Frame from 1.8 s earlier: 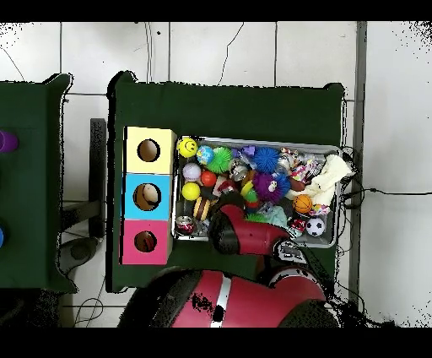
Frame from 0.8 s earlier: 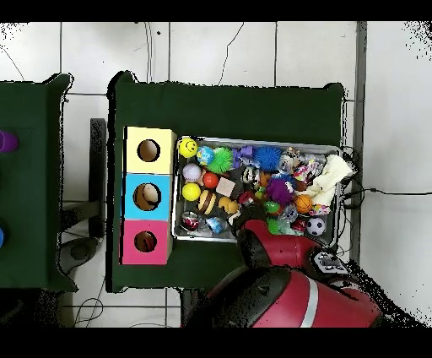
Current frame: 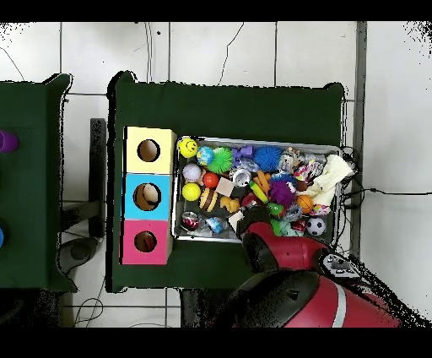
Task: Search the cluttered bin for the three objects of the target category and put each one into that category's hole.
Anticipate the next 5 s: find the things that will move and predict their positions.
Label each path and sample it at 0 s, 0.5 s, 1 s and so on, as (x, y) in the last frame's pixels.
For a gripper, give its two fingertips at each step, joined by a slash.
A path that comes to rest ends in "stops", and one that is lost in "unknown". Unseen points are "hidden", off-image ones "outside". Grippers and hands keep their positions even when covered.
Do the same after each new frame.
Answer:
wooden cube: (237, 220) (237, 220) (236, 220) (233, 222) (229, 222) (225, 222) (225, 222) (225, 222) hidden hidden hidden
gripper: (250, 185)/(257, 191) (250, 185)/(257, 191) (249, 188)/(256, 196) (247, 203)/(254, 212) (239, 207)/(246, 216) (238, 206)/(245, 216) (240, 206)/(247, 216) (244, 211)/(250, 222) (237, 211)/(243, 222) (221, 211)/(227, 222) (219, 209)/(225, 219)

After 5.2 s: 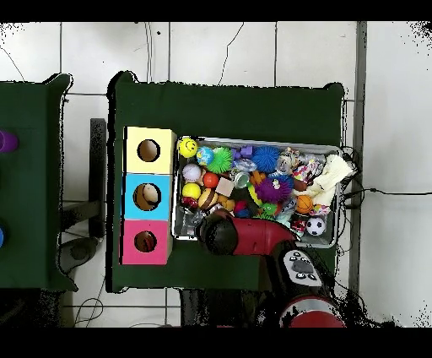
gripper: (219, 209)/(226, 219) (222, 208)/(228, 219) (225, 208)/(231, 218) (229, 204)/(235, 215) (231, 198)/(237, 208) (229, 191)/(235, 201) (224, 188)/(230, 198) (225, 187)/(231, 198) (236, 195)/(241, 206) (241, 198)/(246, 209) (228, 197)/(234, 208)

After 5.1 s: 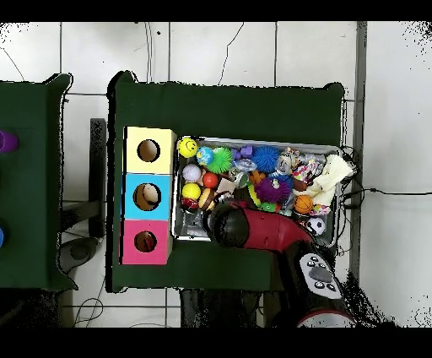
gripper: (227, 197)/(232, 208) (226, 199)/(232, 210) (231, 207)/(237, 217) (229, 204)/(236, 214) (226, 201)/(233, 212) (226, 201)/(233, 211) (227, 202)/(234, 212) (230, 199)/(237, 209) (229, 190)/(237, 200) (219, 182)/(227, 191) (216, 181)/(224, 190)

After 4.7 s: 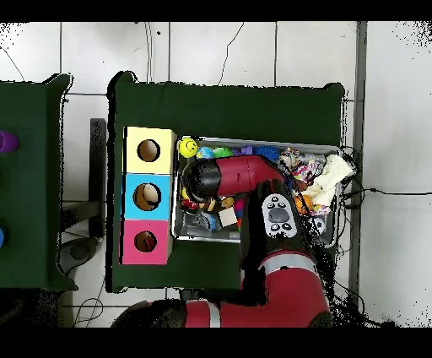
gripper: (216, 181)/(225, 191) (220, 182)/(228, 191) (229, 187)/(237, 196) (228, 189)/(237, 199) (219, 192)/(228, 200) (220, 191)/(229, 200) (222, 192)/(231, 200) (222, 192)/(231, 199) (222, 191)/(231, 199) (213, 190)/(223, 196) (215, 187)/(225, 192)

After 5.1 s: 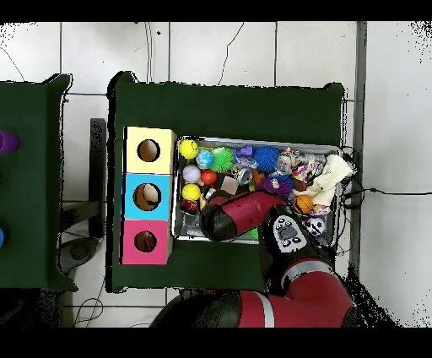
wooden cube: (229, 185) (232, 185) (234, 186) (234, 186) (237, 187) stops
gripper: (215, 187)/(226, 192) (216, 187)/(226, 192) (225, 191)/(225, 191) (225, 191)/(225, 191) (229, 195)/(229, 195) (238, 203)/(238, 203) (240, 205)/(240, 205) (235, 204)/(235, 204) (215, 208)/(215, 208) (197, 212)/(197, 212) (194, 216)/(195, 216)

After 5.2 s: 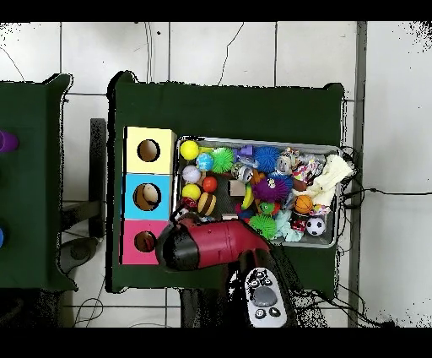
tan toy food piece: hidden hidden (189, 222) (181, 232) (177, 237) (164, 249) (157, 255) (157, 253) (157, 251) (150, 246) (141, 237)
gripper: (196, 214)/(196, 214) (197, 211)/(197, 211) (189, 214)/(189, 214) (183, 225)/(183, 225) (181, 230)/(181, 230) (165, 242)/(165, 242) (157, 248)/(157, 248) (157, 244)/(157, 244) (157, 241)/(157, 241) (151, 239)/(151, 239) (141, 229)/(141, 229)

